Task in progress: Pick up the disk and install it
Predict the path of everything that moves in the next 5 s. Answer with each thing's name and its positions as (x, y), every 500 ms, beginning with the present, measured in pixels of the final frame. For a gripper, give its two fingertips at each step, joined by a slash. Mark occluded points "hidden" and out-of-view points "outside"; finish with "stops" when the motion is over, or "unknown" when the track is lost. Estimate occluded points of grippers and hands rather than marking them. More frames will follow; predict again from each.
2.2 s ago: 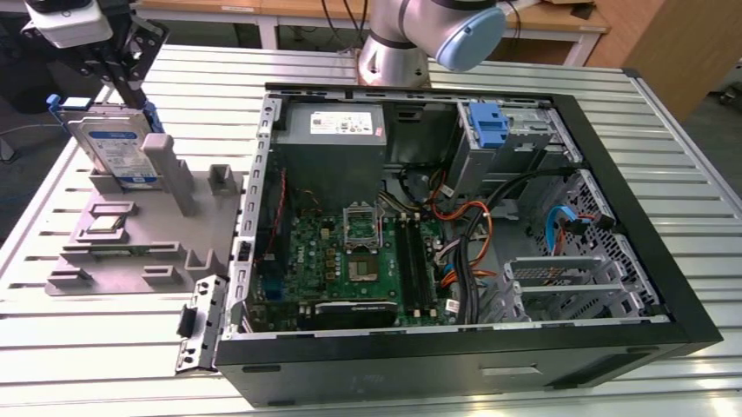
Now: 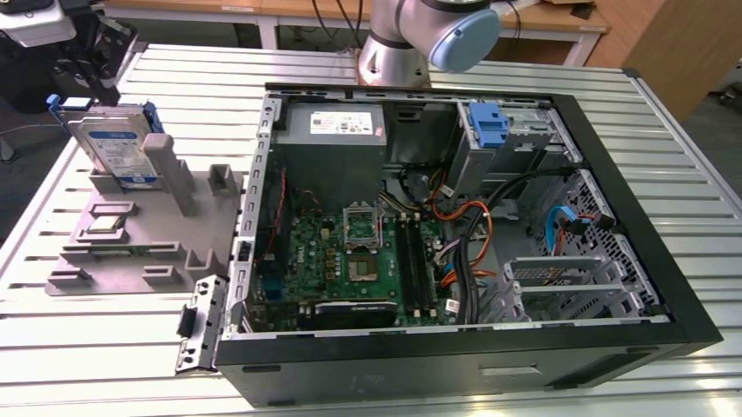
gripper: (119, 111)/(119, 111) (115, 111)/(115, 111) (111, 111)/(110, 111) (106, 111)/(106, 111) stops

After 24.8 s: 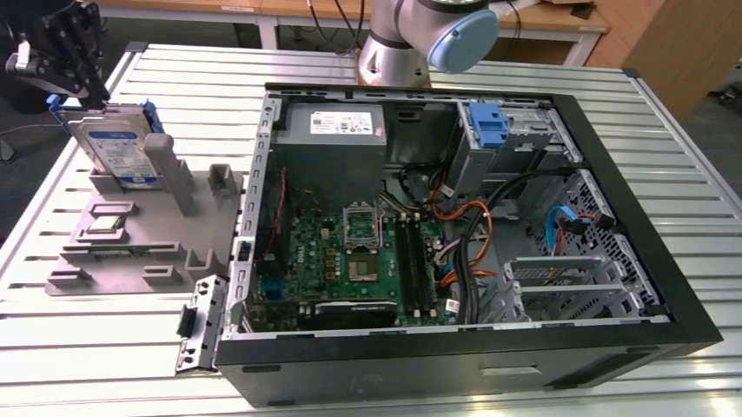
gripper: (104, 111)/(102, 115) (107, 106)/(99, 120) (110, 100)/(95, 124) (111, 96)/(92, 126) (112, 98)/(94, 129) (115, 104)/(97, 134) (118, 110)/(100, 140) (121, 115)/(104, 145) stops

